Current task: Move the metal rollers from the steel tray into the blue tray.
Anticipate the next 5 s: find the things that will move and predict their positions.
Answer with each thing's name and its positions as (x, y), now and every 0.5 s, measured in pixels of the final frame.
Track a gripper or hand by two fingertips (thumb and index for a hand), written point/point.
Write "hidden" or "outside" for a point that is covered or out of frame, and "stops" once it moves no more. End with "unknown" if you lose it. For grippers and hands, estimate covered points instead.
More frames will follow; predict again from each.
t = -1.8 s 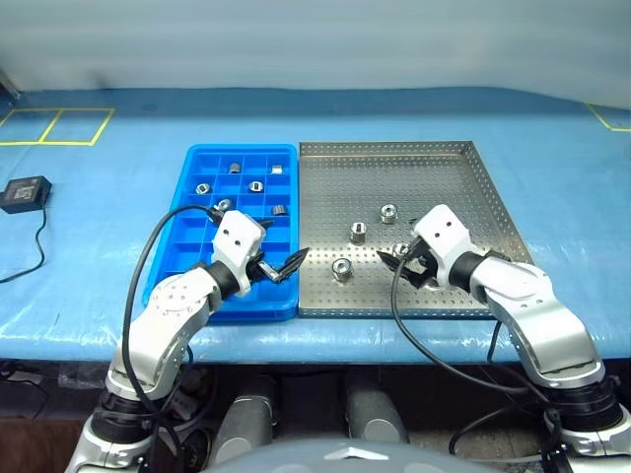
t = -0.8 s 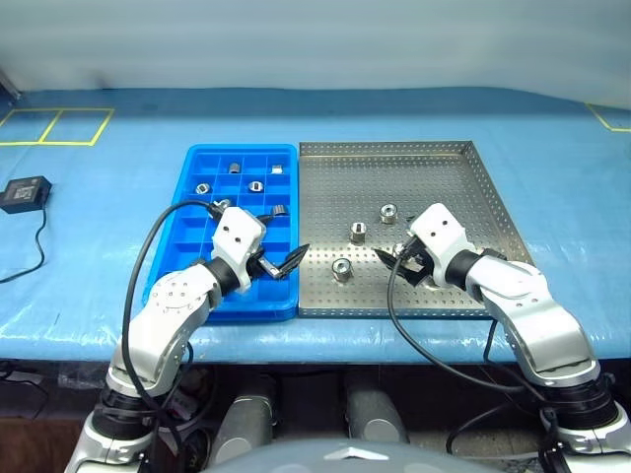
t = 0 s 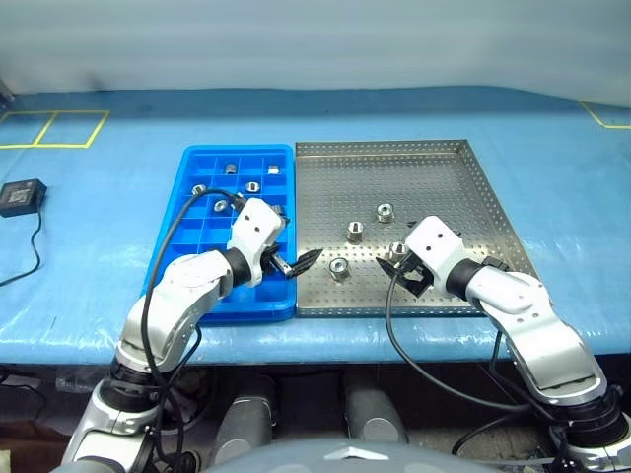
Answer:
metal roller: (339, 269) (319, 267) (299, 265) (256, 248) (200, 247) (186, 246) (196, 237) (205, 227) (174, 242) (134, 262) (115, 274)
metal roller: (355, 232) (333, 230) (311, 228) (317, 228) hidden hidden hidden hidden hidden hidden hidden
metal roller: (398, 252) (376, 246) (354, 241) (359, 242) hidden hidden hidden hidden hidden (349, 239) (341, 238)
metal roller: (385, 212) (361, 208) (337, 204) (343, 205) (385, 215) (407, 220) (404, 219) (401, 218) (373, 212) (337, 204) (319, 203)
left gripper: (291, 220)/(323, 249) (292, 236)/(318, 257) (294, 252)/(312, 265) (255, 237)/(274, 249) (198, 236)/(217, 244) (180, 232)/(201, 235) (185, 217)/(208, 215) (189, 201)/(216, 194) (244, 201)/(274, 201) (302, 212)/(330, 221) (309, 211)/(329, 219)
right gripper: (376, 258)/(408, 224) (373, 258)/(407, 224) (370, 258)/(405, 225) (343, 258)/(374, 221) (320, 260)/(345, 220) (317, 261)/(341, 221) (319, 262)/(344, 223) (321, 262)/(347, 224) (339, 261)/(368, 224) (358, 261)/(393, 225) (362, 258)/(397, 223)
human hand: outside outside outside outside outside outside outside outside outside (609, 299)/(600, 301) (557, 261)/(548, 267)

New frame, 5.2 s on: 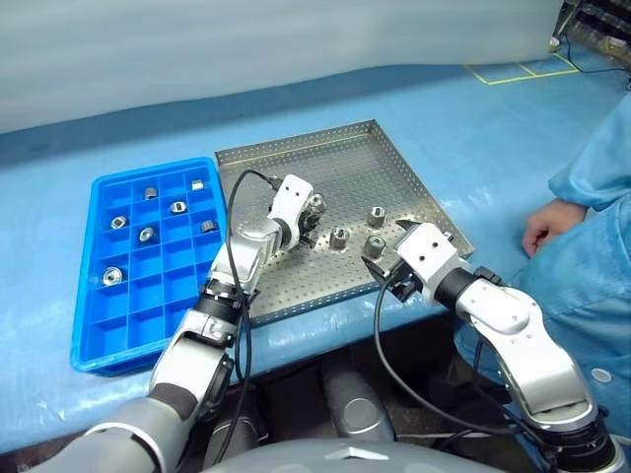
metal roller: (112, 276) (120, 270) (144, 255) (134, 261) (130, 263) (130, 263) (129, 265) (130, 264) (126, 266) (119, 271) (93, 292)
metal roller: hidden (280, 219) (266, 222) (281, 231) (286, 240) (293, 253) (295, 248) (254, 187) hidden hidden hidden
metal roller: (339, 237) (343, 238) (362, 242) (355, 240) (351, 239) (351, 239) (351, 239) (351, 239) (348, 238) (342, 238) (320, 235)
metal roller: (317, 203) (324, 203) (346, 205) (337, 204) (333, 203) (333, 203) (333, 203) (333, 203) (330, 203) (328, 203) hidden
left gripper: (308, 208)/(323, 214) (292, 187)/(305, 192) (284, 197)/(299, 204) (287, 212)/(312, 219) (286, 224)/(311, 233) (292, 238)/(315, 247) (295, 234)/(308, 241) (267, 164)/(281, 162) (249, 165)/(261, 169) (312, 203)/(329, 217) (326, 221)/(355, 236)
right gripper: (361, 256)/(395, 221) (353, 257)/(385, 221) (344, 260)/(376, 224) (347, 262)/(379, 227) (347, 262)/(380, 228) (348, 261)/(381, 228) (350, 261)/(383, 227) (347, 259)/(380, 226) (348, 262)/(381, 229) (351, 262)/(384, 230) (359, 266)/(394, 235)
human hand: (539, 246)/(530, 254) (529, 259)/(525, 256) (552, 278)/(549, 272) (533, 272)/(537, 271) (538, 271)/(540, 269) (552, 269)/(547, 263) (551, 268)/(546, 262) (552, 270)/(547, 264) (547, 266)/(542, 260) (539, 261)/(534, 255) (510, 240)/(505, 235)

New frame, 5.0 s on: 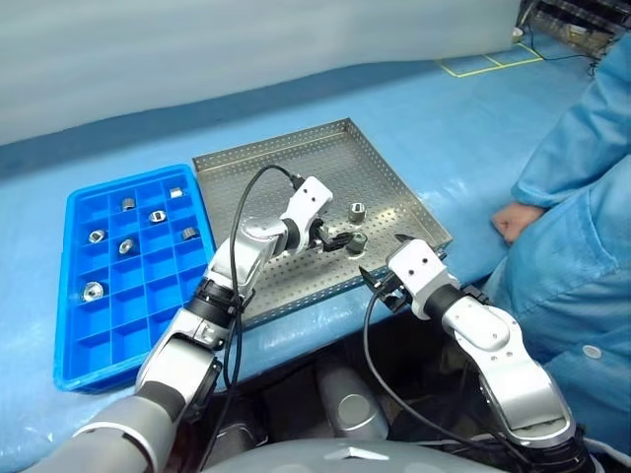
metal roller: (93, 292) (88, 296) (88, 296) (89, 294) (98, 287) (109, 279) (120, 272) (127, 267) (130, 265) (132, 264) (135, 262)
metal roller: hidden hidden hidden (284, 205) (270, 205) (288, 211) (304, 209) (308, 206) (313, 208) (322, 213) (318, 226)
metal roller: (320, 235) (315, 237) (317, 237) (294, 187) (278, 182) (298, 187) (317, 183) (320, 180) (323, 184) (331, 190) (321, 203)
metal roller: hidden hidden hidden (295, 204) (302, 203) (313, 203) (323, 204) (331, 204) (334, 204) stops
left gripper: (326, 221)/(355, 236) (317, 228)/(339, 240) (317, 230)/(330, 239) (301, 178)/(309, 177) (277, 169)/(284, 165) (298, 174)/(305, 170) (317, 171)/(324, 167) (320, 166)/(328, 167) (307, 161)/(318, 169) (278, 153)/(289, 155) (285, 177)/(297, 174)
right gripper: (359, 266)/(394, 235) (359, 263)/(395, 233) (359, 262)/(395, 231) (351, 259)/(388, 228) (328, 244)/(366, 213) (306, 216)/(347, 186) (294, 214)/(330, 193) (294, 212)/(322, 198) (303, 212)/(321, 204) (316, 218)/(332, 209) (314, 231)/(330, 220)
human hand: (510, 240)/(505, 235) (503, 237)/(498, 232) (504, 237)/(499, 232) (505, 239)/(500, 233) (514, 245)/(509, 239) (527, 254)/(522, 248) (540, 264)/(535, 258) (551, 272)/(546, 265) (554, 274)/(549, 268) (557, 275)/(552, 269) (560, 278)/(555, 271)

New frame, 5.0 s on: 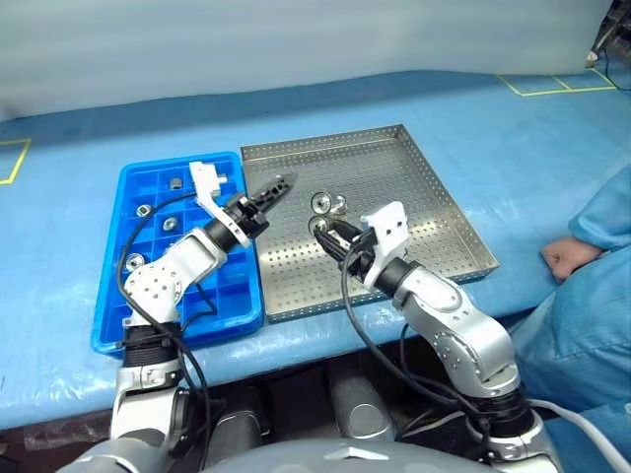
metal roller: (135, 262) (133, 264) (133, 264) (133, 264) hidden hidden hidden (147, 255) hidden hidden hidden
metal roller: (318, 226) (316, 240) (317, 241) (302, 227) (254, 186) (276, 190) (300, 204) (318, 215) (324, 219) (330, 224) (321, 228)
metal roller: (321, 203) (309, 218) (307, 218) (293, 204) (244, 162) (264, 167) (289, 184) (310, 197) (264, 207) (206, 222) (193, 251)
metal roller: (338, 204) (336, 204) (336, 204) (336, 204) (336, 204) (349, 206) (349, 206) (349, 206) (349, 206) (353, 207) (370, 211)
left gripper: (285, 177)/(297, 174) (305, 196)/(331, 214) (306, 208)/(337, 227) (296, 197)/(317, 206) (243, 155)/(254, 155) (263, 161)/(274, 161) (289, 178)/(299, 180) (309, 192)/(319, 196) (264, 202)/(280, 211) (205, 214)/(228, 230) (186, 238)/(217, 254)
right gripper: (314, 231)/(330, 220) (310, 244)/(330, 231) (310, 245)/(330, 231) (320, 241)/(340, 230) (356, 237)/(374, 237) (306, 221)/(320, 210) (305, 220)/(321, 207) (304, 219)/(321, 205) (309, 223)/(325, 207) (314, 228)/(330, 210) (306, 232)/(320, 214)
human hand: (560, 278)/(555, 271) (557, 275)/(553, 269) (557, 276)/(555, 271) (558, 277)/(558, 273) (556, 276)/(556, 272) (573, 289)/(567, 282) (572, 288)/(566, 281) (571, 287)/(565, 280) (573, 287)/(567, 280) (579, 293)/(573, 286) (600, 315)/(594, 308)

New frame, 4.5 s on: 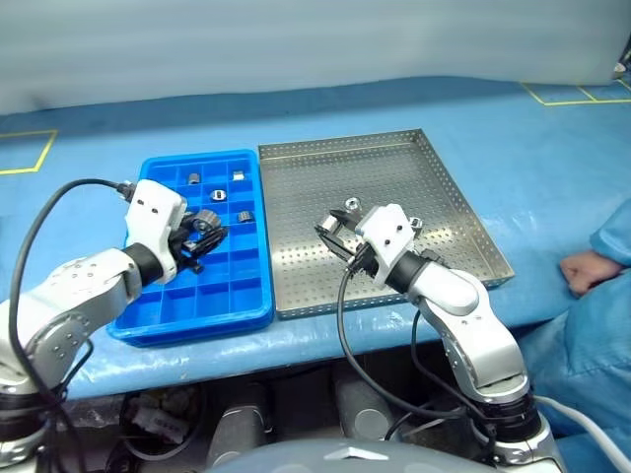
metal roller: hidden hidden (188, 235) (188, 235) (189, 234) (192, 233) (196, 231) (181, 236) (150, 254) (119, 275) (103, 288)
metal roller: (330, 224) (321, 228) (311, 232) (269, 248) (224, 243) (210, 249) (222, 253) hidden (177, 277) (157, 291) (143, 302)
metal roller: (206, 222) (193, 251) (179, 281) (176, 285) (177, 285) (179, 283) (184, 281) hidden (137, 313) (117, 332) (105, 346)
metal roller: (353, 207) (370, 211) (387, 215) (388, 217) (390, 218) (394, 220) (398, 221) hidden (345, 208) hidden hidden
left gripper: (205, 214)/(228, 230) (186, 238)/(217, 254) (167, 263)/(206, 279) (144, 241)/(186, 252) (147, 256)/(191, 265) (142, 259)/(189, 268) (156, 247)/(202, 257) (236, 193)/(277, 205) (303, 195)/(334, 202) (312, 202)/(338, 210) (304, 203)/(327, 212)
right gripper: (314, 228)/(330, 210) (306, 232)/(320, 214) (298, 236)/(311, 219) (256, 252)/(269, 236) (210, 247)/(223, 230) (198, 253)/(210, 236) (209, 225)/(237, 199) (321, 218)/(353, 193) (360, 215)/(396, 192) (362, 214)/(401, 191) (364, 214)/(403, 192)
human hand: (579, 293)/(573, 286) (600, 315)/(594, 308) (621, 337)/(615, 331) (620, 341)/(615, 333) (622, 346)/(617, 338) (627, 352)/(622, 344) (629, 357)/(625, 349) (615, 336)/(610, 329) (577, 296)/(572, 290) (498, 258)/(492, 253) (406, 227)/(398, 225)

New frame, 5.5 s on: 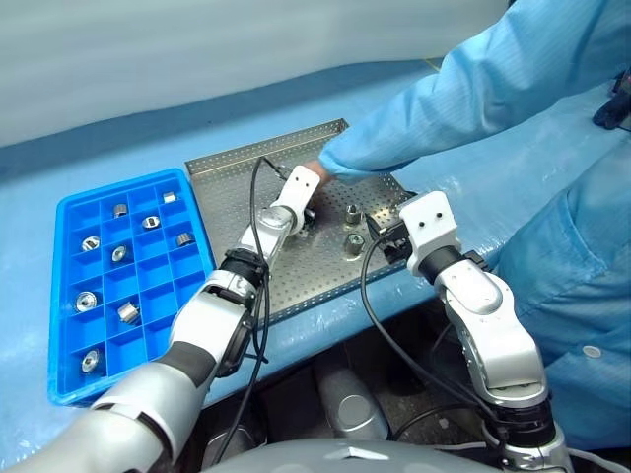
metal roller: (87, 301) (87, 301) (87, 301) (87, 301) (93, 295) (99, 291) (99, 291) (99, 291) hidden hidden (175, 242)
metal roller: (129, 312) (129, 312) (129, 312) (129, 312) (134, 308) (140, 304) (140, 304) (139, 305) hidden hidden hidden
metal roller: (92, 361) (92, 361) (92, 361) (92, 361) (97, 355) (102, 350) (102, 350) (102, 350) hidden hidden hidden
metal roller: hidden hidden (324, 227) (313, 239) (311, 240) (321, 240) (316, 242) (294, 237) (221, 221) (218, 236) (222, 232)
left gripper: (296, 205)/(315, 214) (296, 205)/(315, 215) (298, 209)/(317, 222) (291, 201)/(307, 207) (311, 203)/(332, 215) (307, 232)/(328, 247) (309, 234)/(328, 247) (287, 230)/(306, 241) (215, 214)/(235, 225) (212, 230)/(232, 239) (216, 226)/(238, 233)
right gripper: (365, 214)/(404, 192) (365, 214)/(404, 192) (364, 215)/(402, 192) (355, 221)/(391, 196) (348, 226)/(384, 204) (346, 226)/(383, 204) (346, 226)/(381, 204) (334, 238)/(367, 213) (307, 271)/(331, 240) (304, 259)/(328, 228) (307, 257)/(331, 227)
human hand: (314, 197)/(304, 198) (315, 201)/(307, 202) (330, 227)/(317, 223) (397, 189)/(379, 184) (525, 227)/(516, 222) (534, 231)/(524, 227) (532, 231)/(523, 226) (536, 234)/(527, 229) (572, 260)/(563, 255) (624, 304)/(617, 297) (628, 308)/(621, 302)

